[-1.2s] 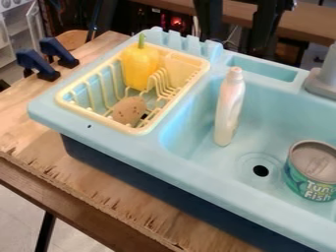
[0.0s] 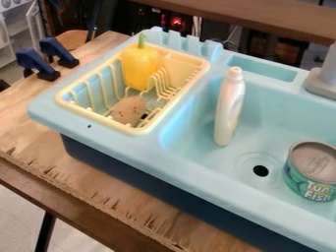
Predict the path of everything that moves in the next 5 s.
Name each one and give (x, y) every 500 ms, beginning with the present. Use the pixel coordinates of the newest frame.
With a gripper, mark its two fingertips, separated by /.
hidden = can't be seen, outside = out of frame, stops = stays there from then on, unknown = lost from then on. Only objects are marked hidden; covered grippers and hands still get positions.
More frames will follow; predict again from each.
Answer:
yellow bell pepper: (140, 65) (140, 65) (140, 65) (140, 65) (144, 56) (155, 32) (179, 36) (225, 79) (246, 113) (233, 132) (225, 147)
black robot gripper: outside outside (109, 24)/(149, 35) (120, 34)/(147, 41) (127, 39)/(146, 44) outside outside outside (246, 85)/(257, 88) (232, 109)/(241, 112) (217, 125)/(233, 130)

